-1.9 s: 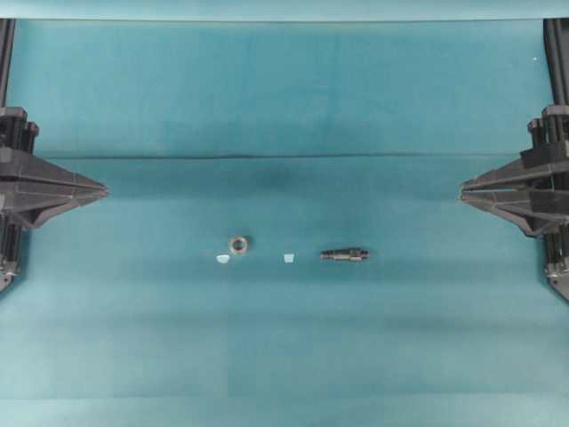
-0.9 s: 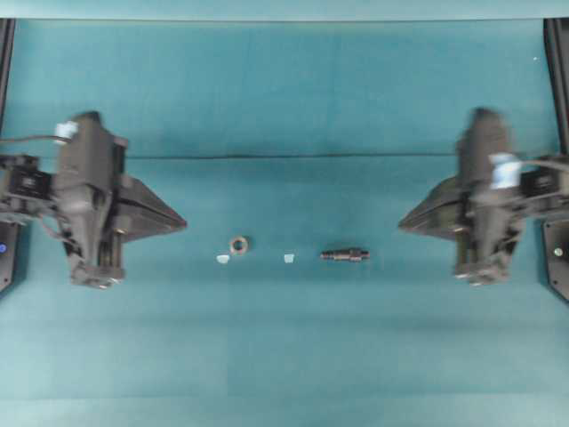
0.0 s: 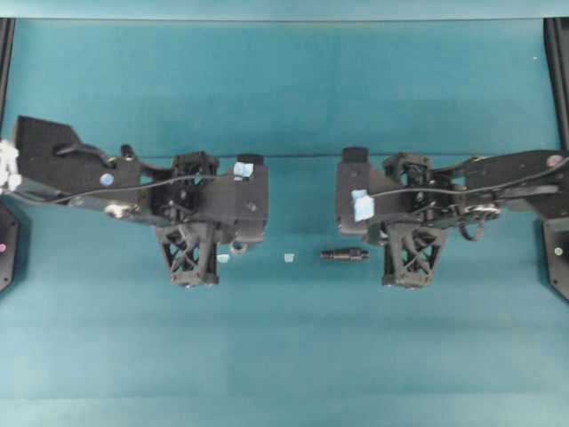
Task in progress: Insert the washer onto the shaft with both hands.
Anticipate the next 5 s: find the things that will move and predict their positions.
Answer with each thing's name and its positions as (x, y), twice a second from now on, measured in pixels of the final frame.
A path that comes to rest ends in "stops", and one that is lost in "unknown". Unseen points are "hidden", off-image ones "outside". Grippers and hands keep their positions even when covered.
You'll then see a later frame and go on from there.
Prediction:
robot's left gripper: (233, 234) (233, 230) (239, 230) (242, 231) (241, 233) (238, 238) (240, 238) (240, 242) (240, 242) (240, 246) (240, 247)
robot's right gripper: (371, 233) (365, 236) (358, 235) (360, 239) (358, 243) (356, 244) (356, 246) (355, 246) (357, 248) (360, 252) (361, 252)

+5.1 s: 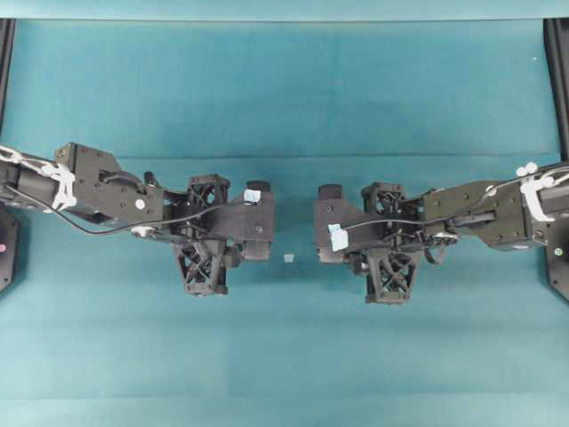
metal washer ring: (238, 246) (240, 244) (242, 242) (245, 255) (253, 262) (259, 267) (277, 274) (288, 274) (291, 277) (300, 278) (303, 279)
dark metal shaft: (343, 254) (344, 252) (345, 250) (348, 262) (350, 285) (347, 293) (342, 297) (329, 290) (317, 284) stops
robot's left gripper: (240, 247) (241, 247) (245, 238) (241, 250) (248, 258) (248, 264) (268, 271) (279, 272) (282, 274) (290, 275) (293, 276)
robot's right gripper: (361, 252) (361, 252) (356, 243) (362, 255) (367, 284) (366, 291) (360, 294) (347, 289) (340, 283) stops

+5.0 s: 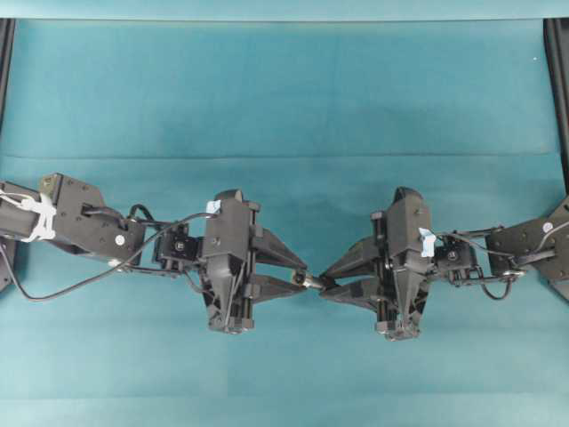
metal washer ring: (303, 279) (308, 279) (314, 280) stops
robot's left gripper: (293, 276) (297, 276) (302, 277) (310, 278) (310, 278) (309, 275) (304, 275) (255, 256) (222, 250) stops

